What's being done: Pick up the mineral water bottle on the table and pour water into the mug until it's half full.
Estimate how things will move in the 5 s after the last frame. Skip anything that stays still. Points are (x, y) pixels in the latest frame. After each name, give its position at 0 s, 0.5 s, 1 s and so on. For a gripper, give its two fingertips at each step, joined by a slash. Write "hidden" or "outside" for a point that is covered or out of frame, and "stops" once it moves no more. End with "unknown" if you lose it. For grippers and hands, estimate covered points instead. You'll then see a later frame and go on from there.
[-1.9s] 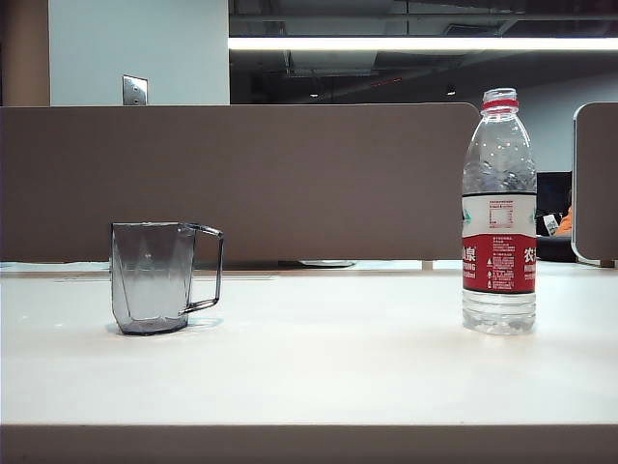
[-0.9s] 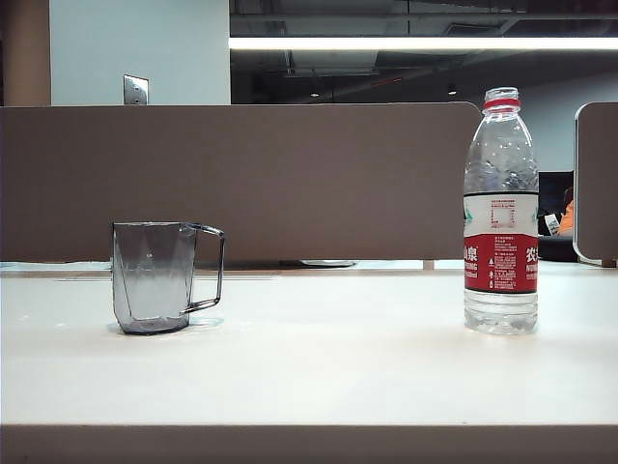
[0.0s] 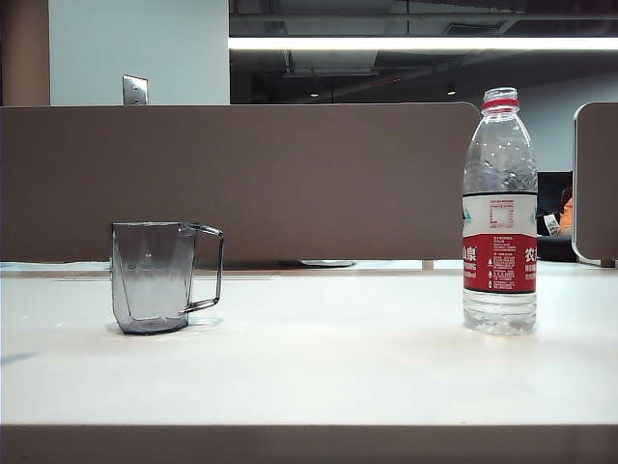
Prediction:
clear water bottle with red label: (499, 212) (499, 212) (493, 212) (483, 212) (479, 213) (482, 208) (460, 134) (370, 81) (320, 132) (304, 170) (313, 181)
robot's right gripper: outside (558, 149)/outside (488, 236)/(554, 252) (452, 232)/(511, 245) (447, 254)/(506, 263) (457, 254)/(496, 260) (444, 176)/(482, 184) (369, 110)/(403, 108) (328, 164)/(356, 148) (335, 205)/(350, 180) (361, 205)/(368, 176)

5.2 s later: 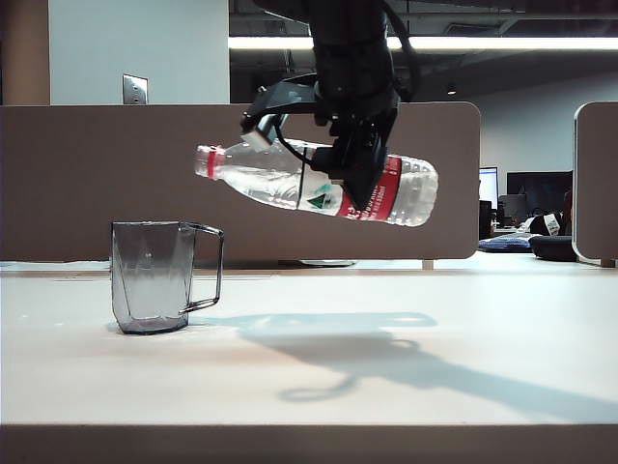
clear water bottle with red label: (317, 180) (310, 174) (304, 168) (301, 164) (303, 163) (306, 161) (309, 161) (309, 161) (307, 161) (300, 157) (305, 129)
robot's right gripper: (362, 203)/(368, 174) (345, 189)/(347, 157) (345, 186)/(346, 155) (351, 182)/(350, 149) (353, 180)/(352, 147) (354, 178)/(353, 145) (358, 178)/(357, 145) (358, 178)/(357, 145) (357, 178)/(356, 146) (342, 184)/(350, 153) (316, 168)/(346, 151)

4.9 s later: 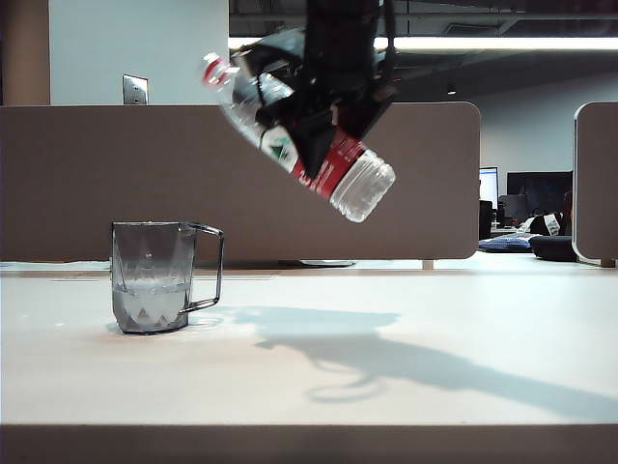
clear water bottle with red label: (296, 136) (362, 80) (403, 83) (426, 122) (408, 168) (398, 195) (399, 206) (402, 212) stops
robot's right gripper: (313, 174)/(341, 155) (358, 113)/(396, 108) (399, 109)/(441, 108) (404, 162)/(447, 166) (386, 214)/(427, 216) (376, 242)/(416, 244) (369, 247)/(430, 250) (368, 241)/(428, 244) (376, 217)/(447, 221) (454, 66)/(533, 91) outside

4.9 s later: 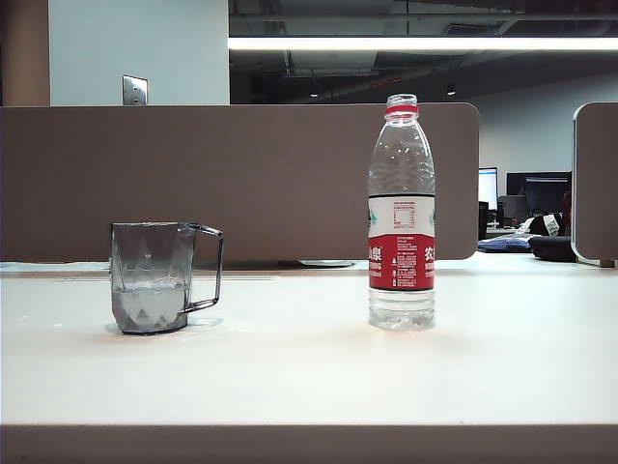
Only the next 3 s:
robot's left gripper: outside (13, 47)/(13, 47) (12, 142)/(12, 142) outside outside outside outside

